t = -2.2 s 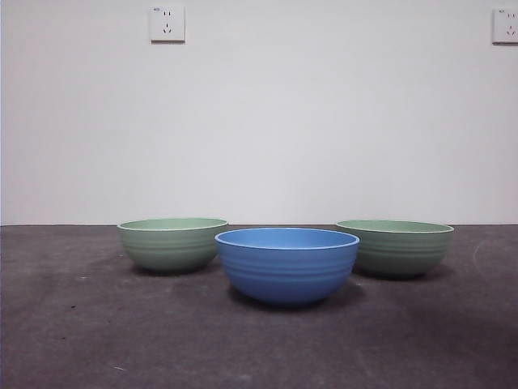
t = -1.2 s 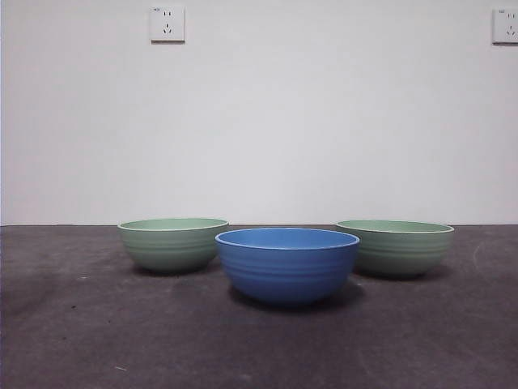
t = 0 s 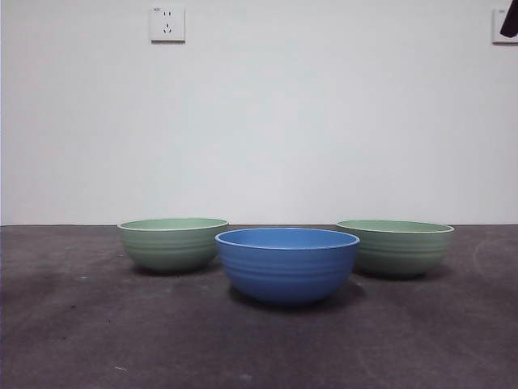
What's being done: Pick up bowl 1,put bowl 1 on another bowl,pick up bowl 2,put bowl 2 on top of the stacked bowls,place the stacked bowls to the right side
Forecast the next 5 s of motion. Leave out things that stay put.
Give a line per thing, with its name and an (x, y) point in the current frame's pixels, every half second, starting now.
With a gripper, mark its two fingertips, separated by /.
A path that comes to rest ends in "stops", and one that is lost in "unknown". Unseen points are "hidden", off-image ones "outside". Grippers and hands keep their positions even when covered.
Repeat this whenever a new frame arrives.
green bowl: (394, 248) (394, 248) (394, 248) (394, 248) (391, 236) (367, 152) (308, 185) (292, 232) (287, 249) stops
left gripper: outside outside outside outside outside outside outside outside (57, 85)/(21, 120) (135, 173)/(72, 197) (155, 217)/(98, 230)
right gripper: (503, 35)/(516, 69) (463, 68)/(516, 100) (418, 162)/(499, 192) (415, 228)/(478, 248) (437, 242)/(444, 244) (412, 159)/(419, 162) (357, 182)/(365, 184) (337, 216)/(354, 217) (338, 138)/(364, 144) (355, 18)/(380, 32) outside

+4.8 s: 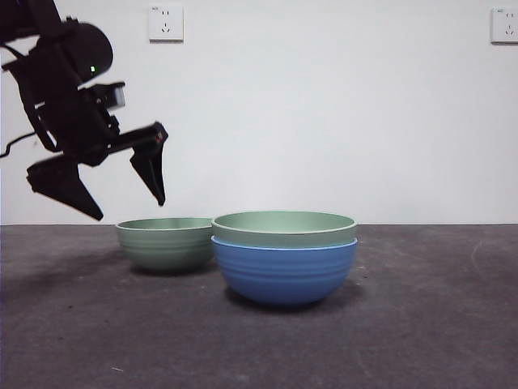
green bowl: (287, 249) (287, 249) (287, 249) (287, 249) (285, 249) (282, 248) (285, 249) (286, 249) (299, 243) (284, 250) (338, 194)
green bowl: (173, 245) (173, 245) (173, 223) (209, 158) (284, 175) (279, 220) (284, 229) (285, 230) (302, 223) (284, 231) (338, 175)
blue bowl: (287, 266) (287, 266) (287, 266) (287, 266) (286, 266) (282, 266) (285, 266) (286, 266) (297, 261) (284, 268) (338, 211)
left gripper: (162, 204)/(100, 219) (147, 232)/(95, 244) (131, 220)/(126, 222) (165, 154)/(158, 158) (235, 168)/(227, 172) (230, 200)/(220, 203) (235, 149)/(205, 158) (179, 26)/(150, 42) outside outside outside
right gripper: outside outside outside outside outside outside outside (343, 166)/(400, 179) (338, 232)/(382, 253) (335, 238)/(352, 246) (386, 181)/(400, 185)

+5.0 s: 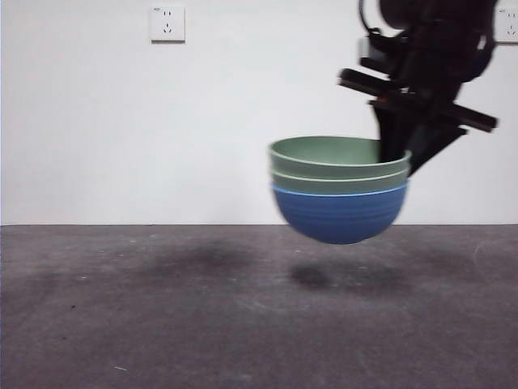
green bowl: (340, 191) (421, 211) (420, 229) stops
green bowl: (340, 173) (420, 193) (420, 215) (420, 220) stops
blue bowl: (340, 208) (421, 226) (420, 244) stops
right gripper: (388, 178)/(402, 182) (464, 201)/(479, 206) (457, 224)/(480, 237) (468, 169)/(502, 178) (511, 28)/(516, 39) outside outside outside outside outside outside

